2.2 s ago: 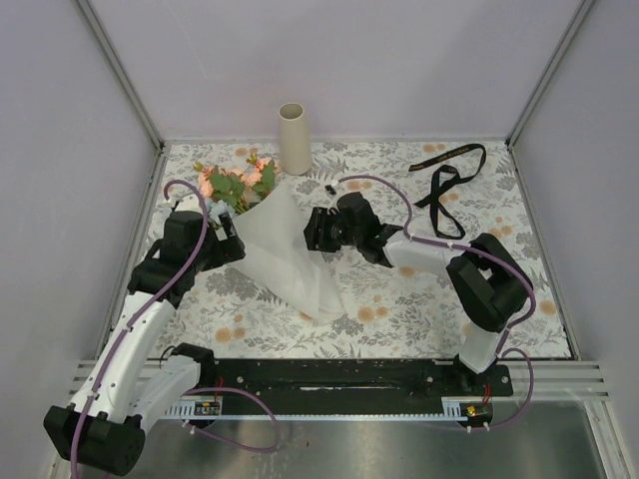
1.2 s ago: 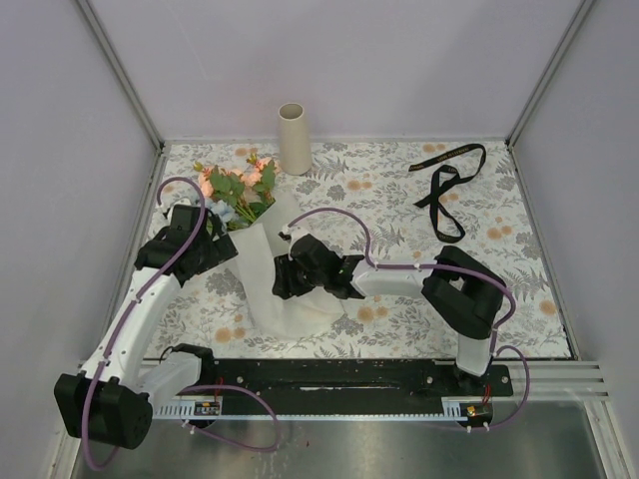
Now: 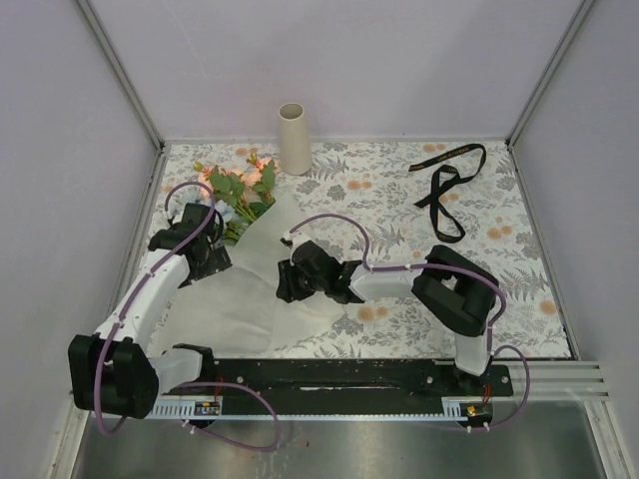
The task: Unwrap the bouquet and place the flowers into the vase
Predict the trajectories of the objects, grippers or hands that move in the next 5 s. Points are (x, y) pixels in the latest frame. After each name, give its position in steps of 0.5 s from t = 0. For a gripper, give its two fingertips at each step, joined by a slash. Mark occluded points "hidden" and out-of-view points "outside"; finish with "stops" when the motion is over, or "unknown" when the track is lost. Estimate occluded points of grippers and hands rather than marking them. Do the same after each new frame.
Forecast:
white wrapping paper: (252, 281) (247, 281) (232, 274) (235, 273) (239, 272) (240, 272) (240, 273) (240, 273) (240, 273) (242, 272) (252, 268)
peach rose stem: (241, 213) (241, 212) (235, 199) stops
peach rose stem: (254, 219) (254, 218) (248, 204) stops
blue flower stems: (238, 232) (234, 230) (220, 218) (218, 217) stops
robot's left gripper: (191, 281)/(220, 269) (198, 272)/(224, 255) (183, 236)/(211, 217) (193, 263)/(223, 248) (201, 264)/(232, 250) (202, 265)/(233, 251) (183, 260)/(215, 244) (181, 261)/(213, 244) (179, 261)/(212, 244) (181, 261)/(213, 244) (192, 263)/(225, 247)
robot's right gripper: (278, 294)/(287, 290) (271, 277)/(275, 277) (248, 261)/(251, 260) (258, 262)/(262, 261) (287, 227)/(292, 227) (296, 227)/(310, 225) (258, 259)/(273, 249) (246, 270)/(261, 259) (252, 270)/(260, 265) (299, 238)/(299, 238) (340, 242)/(355, 242)

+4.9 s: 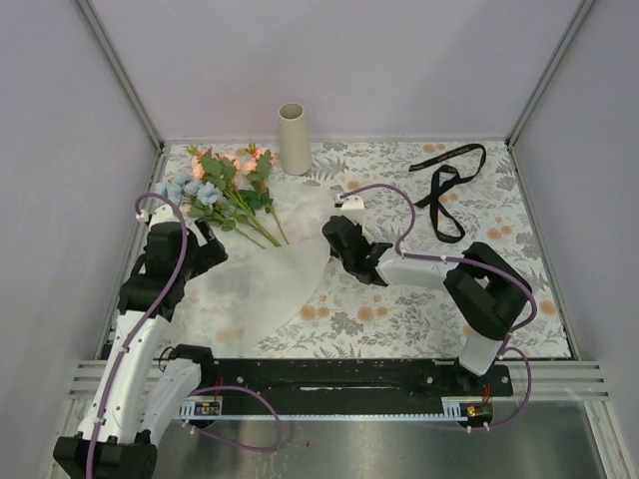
white wrapping paper: (248, 269) (261, 266) (264, 265) (265, 263) (265, 263) (264, 266) (264, 267) (265, 268) (271, 274) stops
robot's left gripper: (189, 262)/(221, 246) (208, 264)/(238, 249) (241, 277)/(266, 263) (251, 276)/(273, 265) (271, 271)/(292, 264) (292, 281)/(311, 279) (307, 300)/(324, 303) (298, 283)/(319, 288) (248, 253)/(283, 251) (215, 264)/(248, 253) (219, 265)/(252, 257)
robot's right gripper: (335, 236)/(343, 236) (351, 249)/(371, 252) (359, 251)/(378, 254) (365, 255)/(383, 258) (362, 248)/(381, 251) (350, 216)/(372, 217) (324, 242)/(342, 238) (323, 280)/(337, 277) (347, 311)/(360, 310) (362, 306)/(373, 308) (331, 243)/(344, 243)

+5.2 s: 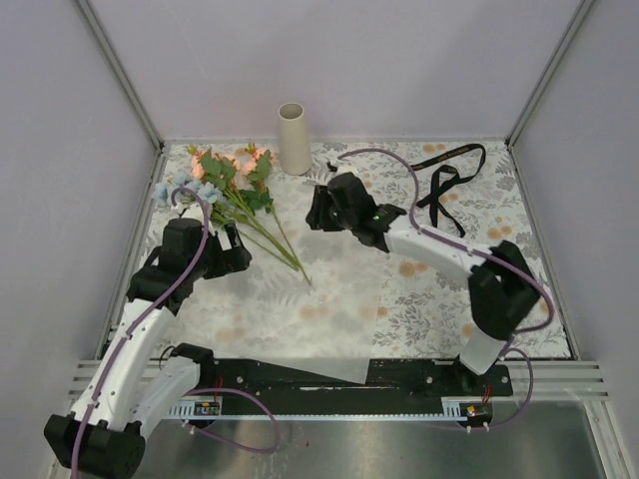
peach rose stem: (272, 205) (272, 205) (272, 205) (272, 205) (273, 206) (278, 201) (279, 200) (279, 199) (280, 170) (277, 113) (273, 50)
robot's left gripper: (217, 263)/(250, 255) (209, 260)/(243, 252) (210, 260)/(243, 252) (210, 260)/(243, 252) (210, 260)/(243, 252) (217, 261)/(246, 253) (245, 224)/(263, 218) (285, 221)/(297, 220) (304, 215)/(304, 215) (285, 136)/(285, 136) (279, 63)/(280, 63)
robot's right gripper: (308, 219)/(321, 219) (277, 210)/(288, 208) (275, 219)/(286, 218) (274, 219)/(282, 218) (277, 221)/(279, 221) (282, 216)/(283, 215) (288, 221)/(290, 220) (291, 228)/(292, 227) (295, 237)/(304, 229) (344, 248)/(372, 233) (349, 262)/(377, 251)

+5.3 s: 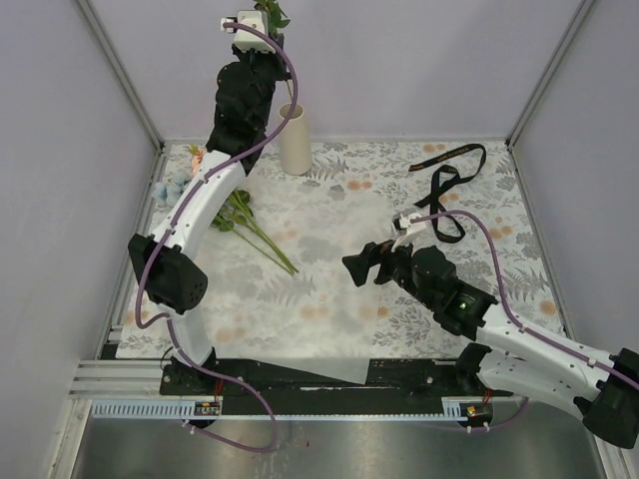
peach rose stem: (272, 18) (285, 51) (305, 67) (313, 74) stops
peach rose stem: (235, 200) (235, 200) (235, 200) (235, 200) (235, 200) (235, 200) (235, 200) (235, 200) (236, 199) (230, 175) (226, 161)
robot's left gripper: (276, 33)/(277, 33) (288, 63)/(288, 63) (280, 99)/(307, 100) (255, 112)/(291, 112) (223, 217)/(258, 214) (213, 255)/(248, 253) stops
robot's right gripper: (344, 258)/(372, 247) (335, 252)/(365, 240) (327, 253)/(355, 242) (318, 251)/(342, 245) (296, 240)/(305, 237) (270, 231)/(277, 228) (261, 230)/(269, 227) (262, 234)/(266, 232) (262, 233)/(262, 233) (258, 216)/(258, 216) (257, 209)/(257, 209)

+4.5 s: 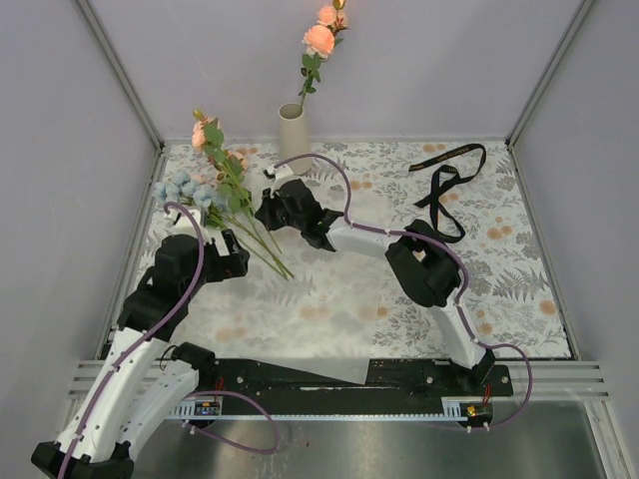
peach rose stem: (230, 173) (226, 160) (229, 155) (238, 153) (257, 152) (255, 106) (259, 81) (268, 67) (274, 62) (274, 75) (273, 88)
robot's left gripper: (213, 257)/(247, 253) (217, 254)/(251, 248) (233, 223)/(261, 213) (255, 194)/(273, 186) (278, 179)/(279, 179) (273, 144)/(274, 144) (271, 65)/(272, 65) (278, 42)/(278, 42) (279, 87)/(288, 88) (267, 119)/(294, 120) (240, 172)/(271, 170)
robot's right gripper: (258, 215)/(258, 215) (256, 207)/(256, 207) (264, 211)/(264, 211) (280, 219)/(280, 219) (288, 228)/(288, 228) (296, 242)/(318, 227) (316, 250)/(341, 235) (323, 244)/(351, 229) (328, 246)/(357, 231) (330, 243)/(360, 231) (306, 248)/(334, 240)

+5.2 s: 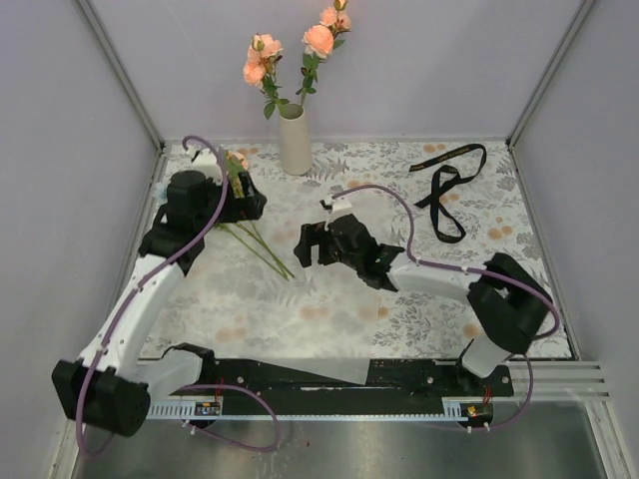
peach rose stem: (248, 205) (248, 205) (248, 205) (248, 205) (247, 204) (248, 198) (250, 187) (255, 179) (265, 178) (269, 183) (273, 175)
robot's left gripper: (231, 199)/(264, 197) (221, 242)/(253, 244) (219, 247)/(252, 248) (215, 246)/(248, 246) (212, 247)/(246, 248) (207, 249)/(241, 247) (200, 249)/(235, 244) (222, 228)/(251, 223) (251, 196)/(270, 194) (274, 204)/(285, 202) (290, 203)/(290, 203)
robot's right gripper: (295, 250)/(322, 242) (260, 228)/(283, 221) (256, 213)/(274, 212) (249, 223)/(262, 222) (250, 220)/(251, 219) (249, 213)/(249, 213) (252, 206)/(252, 206) (262, 195)/(262, 195) (280, 210)/(280, 210) (287, 218)/(287, 218) (290, 231)/(300, 224)

